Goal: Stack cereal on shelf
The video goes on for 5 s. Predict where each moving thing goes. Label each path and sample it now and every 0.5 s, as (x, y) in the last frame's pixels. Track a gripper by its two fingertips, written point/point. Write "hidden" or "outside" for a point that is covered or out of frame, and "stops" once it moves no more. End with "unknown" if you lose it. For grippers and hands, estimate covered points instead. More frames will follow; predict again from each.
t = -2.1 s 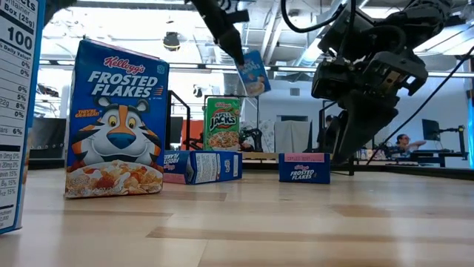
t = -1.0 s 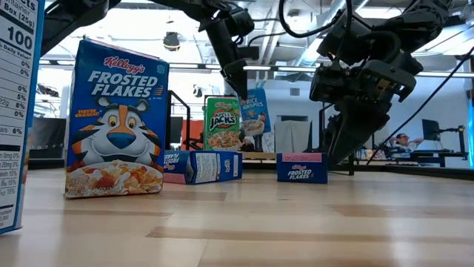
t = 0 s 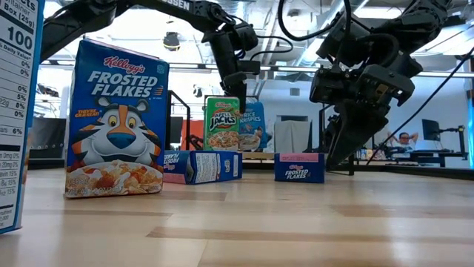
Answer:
robot's left gripper: (243, 111)/(244, 111) (242, 111)/(243, 112) (248, 108)/(250, 109) (251, 103)/(253, 104) (236, 64)/(239, 63) outside outside outside outside outside outside
robot's right gripper: (334, 160)/(328, 166) (334, 160)/(329, 166) (334, 160)/(329, 166) (337, 161)/(332, 167) (342, 160)/(335, 166) (367, 154)/(353, 163) (392, 150)/(372, 161) (389, 149)/(370, 159) (402, 151)/(380, 161) (403, 151)/(382, 162) (400, 150)/(378, 161)

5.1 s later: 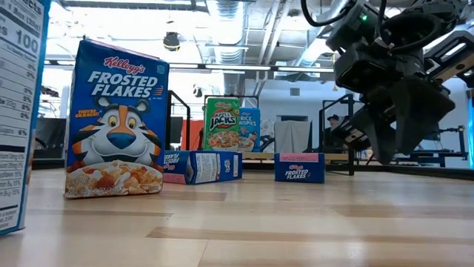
light blue Rice Krispies box: hidden hidden hidden hidden (111, 78) (193, 70) (250, 55) (261, 66) (254, 96) (250, 114) (248, 116)
green Apple Jacks box: (222, 125) (222, 125) (222, 125) (222, 125) (222, 125) (222, 125) (222, 125) (219, 124) (214, 124) stops
robot's left gripper: outside outside outside (15, 36)/(11, 25) (113, 53)/(120, 47) (194, 49)/(201, 44) (250, 30)/(256, 26) (245, 45)/(250, 41) (248, 81)/(252, 81) (246, 94)/(249, 95) (242, 97)/(244, 98)
robot's right gripper: (402, 152)/(381, 162) (404, 152)/(382, 163) (408, 155)/(385, 165) (404, 154)/(383, 165) (400, 155)/(379, 165) (391, 157)/(374, 167) (383, 157)/(368, 168) (377, 159)/(365, 169) (374, 159)/(363, 169) stops

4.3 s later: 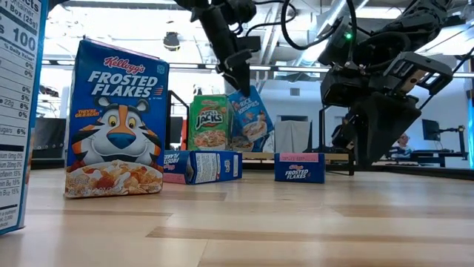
light blue Rice Krispies box: (250, 113) (249, 115) (247, 117) (246, 119) (245, 123) (246, 119) (246, 119) (245, 126) stops
robot's left gripper: (246, 94)/(249, 95) (244, 95)/(246, 96) (243, 97)/(245, 98) (243, 97)/(244, 98) (240, 103)/(240, 105) (243, 100)/(244, 102) (243, 93)/(245, 96) (249, 76)/(251, 79) (202, 70)/(203, 71) (191, 86)/(191, 86) (192, 88)/(192, 88)
robot's right gripper: (371, 159)/(360, 169) (372, 159)/(360, 169) (373, 160)/(361, 169) (374, 160)/(362, 169) (375, 159)/(363, 169) (379, 161)/(366, 171) (379, 162)/(367, 171) (382, 161)/(369, 171) (379, 161)/(366, 170) (392, 162)/(377, 172) (395, 163)/(380, 173)

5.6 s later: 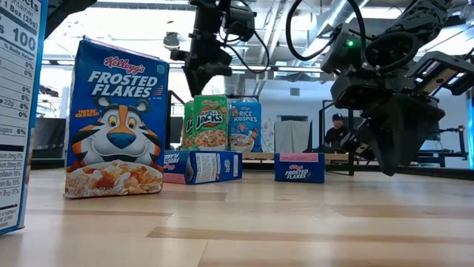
robot's left gripper: (196, 97)/(196, 97) (190, 95)/(190, 95) (190, 96)/(190, 96) (189, 97)/(189, 97) (190, 98)/(190, 98) (199, 100)/(199, 100) (218, 100)/(218, 100) (212, 81)/(212, 81) (216, 65)/(216, 65) (207, 101)/(207, 101) (199, 119)/(199, 119)
robot's right gripper: (402, 163)/(386, 174) (410, 165)/(394, 176) (416, 166)/(399, 177) (423, 166)/(406, 177) (425, 166)/(407, 177) (428, 166)/(410, 177) (438, 166)/(418, 178) (435, 165)/(416, 177) (456, 167)/(433, 180) (461, 166)/(437, 179) (465, 166)/(440, 179)

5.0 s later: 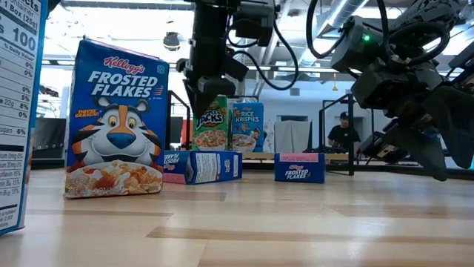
light blue Rice Krispies box: (12, 107) (12, 107) (12, 107) (12, 107) (12, 107) (12, 107) (12, 107) (12, 107) (12, 107) (13, 104) (18, 89)
robot's left gripper: (199, 119)/(199, 119) (210, 121)/(210, 121) (211, 122)/(211, 122) (213, 124)/(213, 124) (219, 10)/(219, 9) outside outside outside outside outside outside
robot's right gripper: (465, 166)/(440, 179) (466, 166)/(440, 180) (463, 165)/(437, 178) (461, 164)/(435, 177) outside/(446, 178) (457, 151)/(426, 165) (433, 142)/(406, 157) (432, 144)/(405, 158) (424, 145)/(398, 158) (412, 144)/(389, 157) (420, 148)/(396, 160)

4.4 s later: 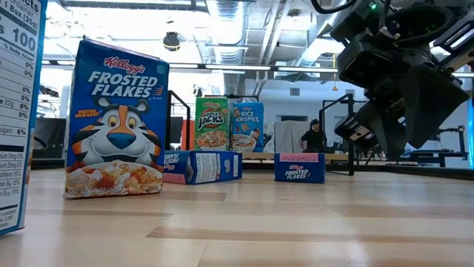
light blue Rice Krispies box: (12, 107) (17, 92) (21, 77) (105, 14) (220, 7) (241, 39) (249, 94) (251, 121) (250, 122) stops
robot's left gripper: outside outside outside outside outside (247, 18)/(250, 16) (257, 80)/(257, 80) (248, 105)/(248, 106) stops
robot's right gripper: (413, 145)/(389, 158) (421, 148)/(396, 161) (426, 150)/(400, 162) (427, 147)/(400, 160) (445, 156)/(416, 168) (424, 158)/(401, 169) (413, 159)/(392, 169) (417, 161)/(396, 171) (417, 161)/(395, 171) (418, 161)/(397, 172) (421, 162)/(399, 172)

